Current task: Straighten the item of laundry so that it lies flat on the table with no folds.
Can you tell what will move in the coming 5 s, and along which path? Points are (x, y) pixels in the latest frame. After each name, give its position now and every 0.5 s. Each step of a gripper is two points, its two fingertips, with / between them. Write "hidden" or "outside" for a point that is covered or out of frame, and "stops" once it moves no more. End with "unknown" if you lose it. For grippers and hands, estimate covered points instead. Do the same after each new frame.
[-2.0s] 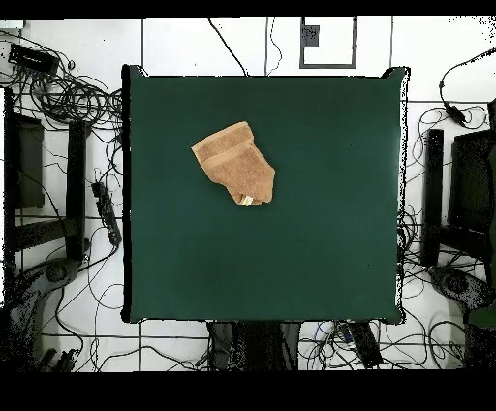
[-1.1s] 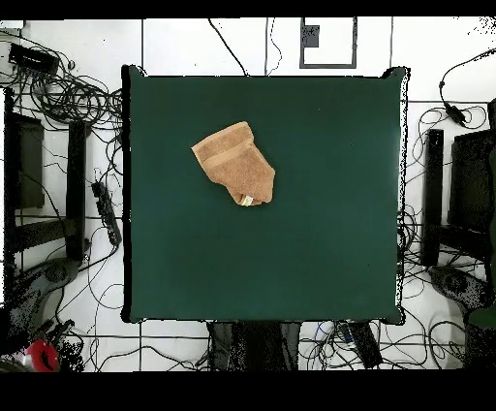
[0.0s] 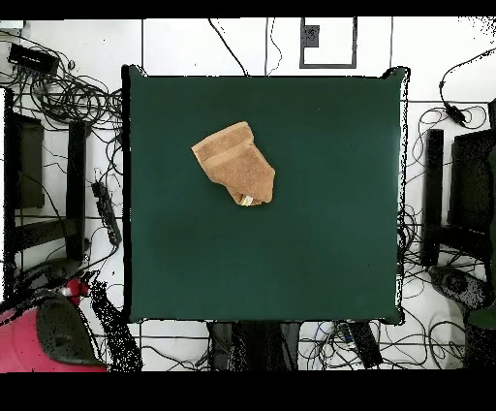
gripper: (74, 279)/(92, 272) (94, 262)/(111, 255) (112, 246)/(128, 240) (132, 233)/(147, 228) (157, 232)/(170, 228) (159, 227)/(173, 223) (153, 207)/(168, 204) (164, 179)/(180, 177) (168, 164)/(183, 161) (173, 156)/(188, 154) (177, 159)/(191, 157)

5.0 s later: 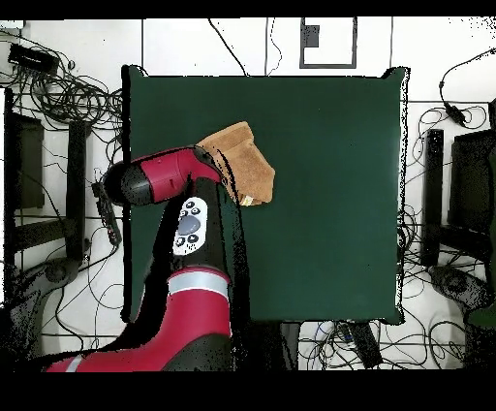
gripper: (176, 159)/(191, 157) (186, 167)/(200, 164) (182, 161)/(195, 158) (176, 153)/(189, 148) (177, 150)/(190, 146) (178, 152)/(191, 147) (179, 155)/(192, 151) (180, 155)/(193, 151) stops

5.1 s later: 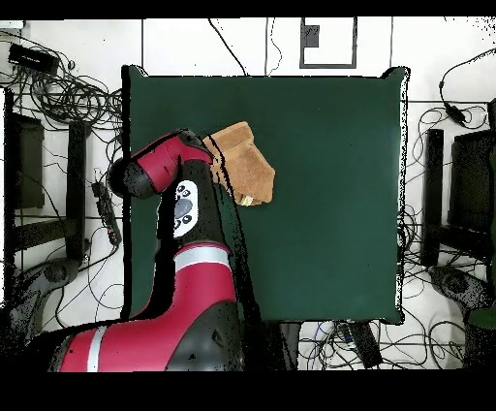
tan towel: (236, 163) (236, 163) (236, 163) (236, 163) (236, 163) (236, 163) (236, 163) (236, 162) (238, 161) (245, 164) (252, 169)
gripper: (184, 153)/(196, 148) (185, 152)/(197, 146) (186, 151)/(198, 146) (186, 151)/(198, 146) (186, 151)/(199, 147) (187, 152)/(200, 146) (187, 152)/(200, 146) (194, 150)/(199, 148) (200, 150)/(200, 150) (208, 152)/(208, 152) (228, 171)/(228, 171)

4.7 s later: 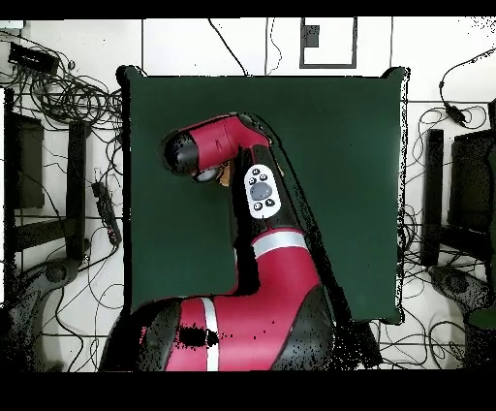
tan towel: (249, 166) (253, 171) (256, 176) (255, 173) (260, 171) (285, 166) (306, 167) (314, 169) (313, 167) stops
gripper: (209, 153)/(209, 153) (229, 172)/(229, 172) (243, 193)/(243, 193) (261, 188)/(261, 188) (265, 183)/(265, 183) (289, 182)/(289, 182) (314, 183)/(314, 183) (329, 187)/(329, 187) (329, 188)/(329, 188) (329, 182)/(329, 182) (331, 182)/(331, 182)

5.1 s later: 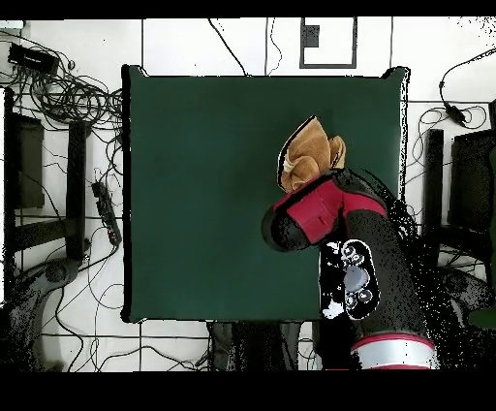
tan towel: (312, 164) (313, 163) (317, 156) (319, 158) (318, 159) (315, 159) (309, 156) (309, 158) (311, 161) (313, 167) (314, 179)
gripper: (333, 182)/(333, 182) (352, 190)/(352, 190) (366, 194)/(366, 194) (371, 204)/(371, 204) (367, 209)/(367, 209) (340, 207)/(340, 207) (297, 200)/(297, 200) (309, 215)/(309, 215) (307, 225)/(307, 225) (303, 241)/(303, 241) (305, 261)/(305, 261)

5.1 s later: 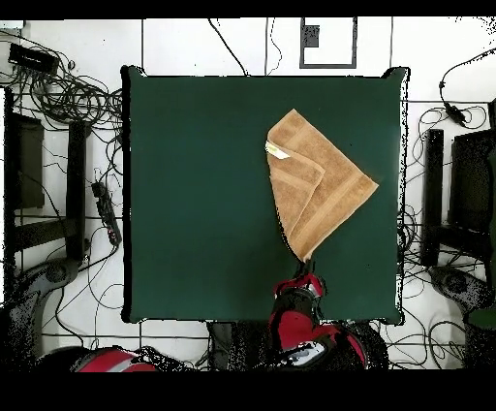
tan towel: (315, 181) (314, 189) (313, 192) (312, 194) stops
gripper: (306, 263)/(306, 263) (305, 270)/(305, 270) (298, 270)/(298, 270) (294, 270)/(294, 270) (293, 275)/(301, 274) (290, 281)/(304, 277) (280, 280)/(294, 275) (273, 266)/(288, 263) (251, 240)/(266, 235) (235, 211)/(250, 206) (240, 192)/(256, 187)

